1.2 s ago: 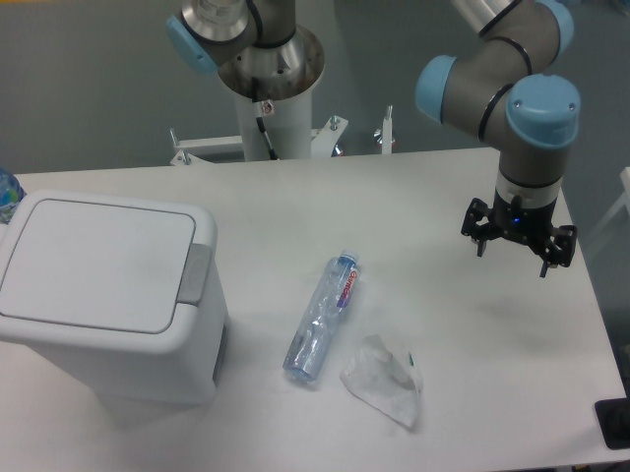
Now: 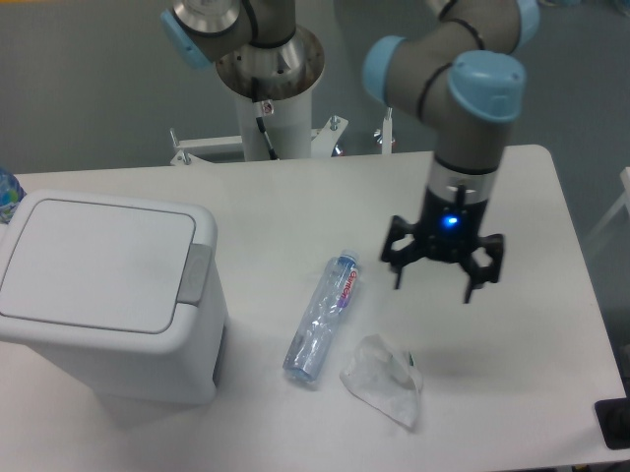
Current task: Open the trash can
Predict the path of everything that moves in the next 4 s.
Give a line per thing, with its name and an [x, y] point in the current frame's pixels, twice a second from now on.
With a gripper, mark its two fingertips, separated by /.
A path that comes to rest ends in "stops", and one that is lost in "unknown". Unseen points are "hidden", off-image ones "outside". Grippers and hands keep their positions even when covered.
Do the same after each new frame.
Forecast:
white trash can lid: [96, 265] [96, 265] [96, 265] [96, 265] [79, 256] [20, 226] stops
gripper: [466, 297]/[402, 284] [400, 303]/[331, 292] [320, 297]/[245, 275] [289, 294]/[218, 273] [275, 303]/[205, 281] [275, 302]/[204, 279] [330, 308]/[253, 288] [472, 327]/[399, 314] [517, 292]/[452, 285]

